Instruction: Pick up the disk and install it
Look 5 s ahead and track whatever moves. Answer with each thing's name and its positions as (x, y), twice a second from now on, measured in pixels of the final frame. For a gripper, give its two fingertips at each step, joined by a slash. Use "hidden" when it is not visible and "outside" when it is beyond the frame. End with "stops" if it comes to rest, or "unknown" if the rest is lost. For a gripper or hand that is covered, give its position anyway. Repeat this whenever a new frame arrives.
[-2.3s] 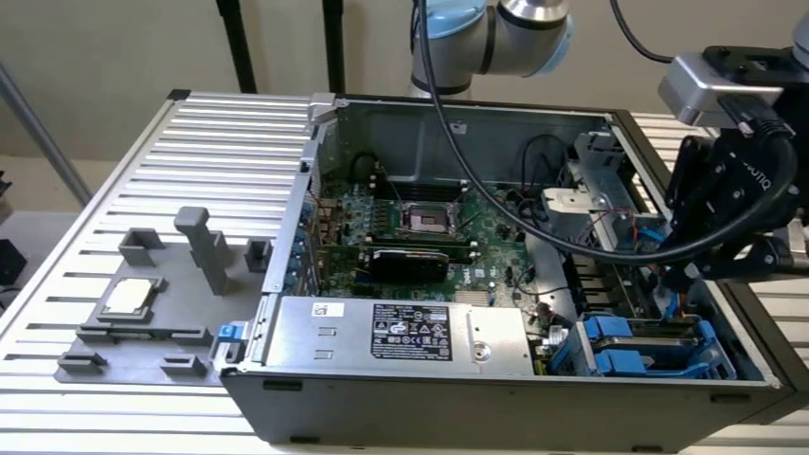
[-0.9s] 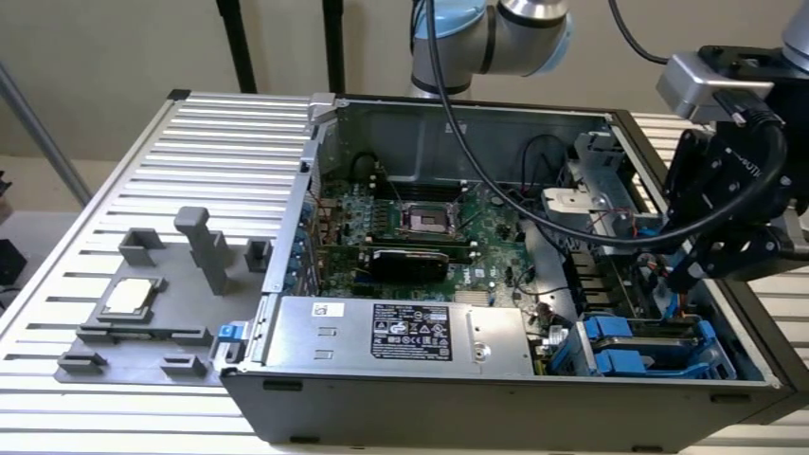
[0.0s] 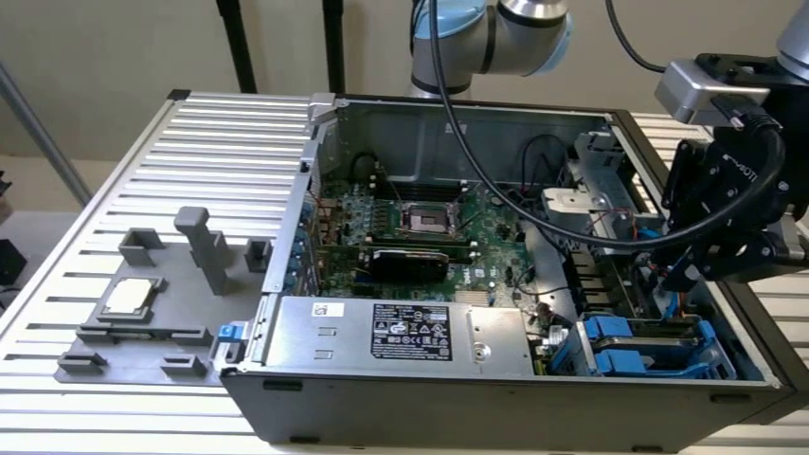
gripper: (664, 259)/(681, 287) (667, 268)/(676, 285) (666, 270)/(676, 287) (667, 276)/(677, 292) (667, 282)/(678, 299) (666, 287)/(676, 304) (667, 294)/(671, 301) (655, 295)/(658, 301) (648, 300)/(651, 306) (654, 312)/(657, 319) (660, 314)/(663, 320)

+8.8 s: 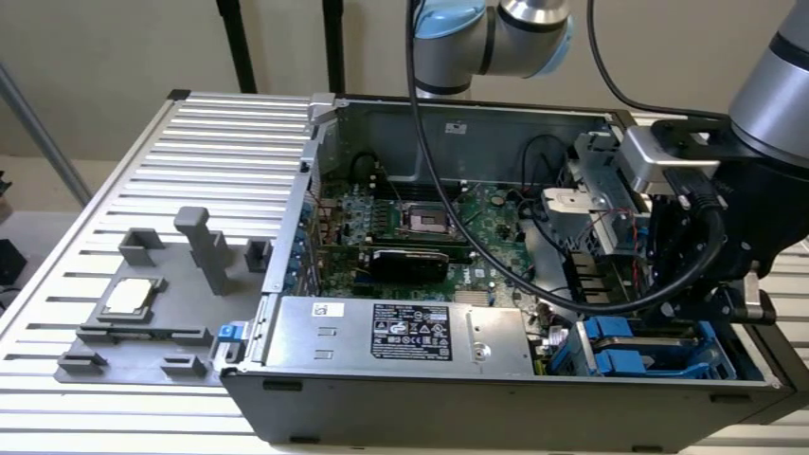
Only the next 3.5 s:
gripper: (655, 312)/(658, 318) (655, 313)/(658, 319) (653, 313)/(656, 320) (653, 314)/(656, 320) (651, 316)/(654, 322) (650, 316)/(653, 323) (650, 305)/(660, 325) (640, 303)/(649, 323)

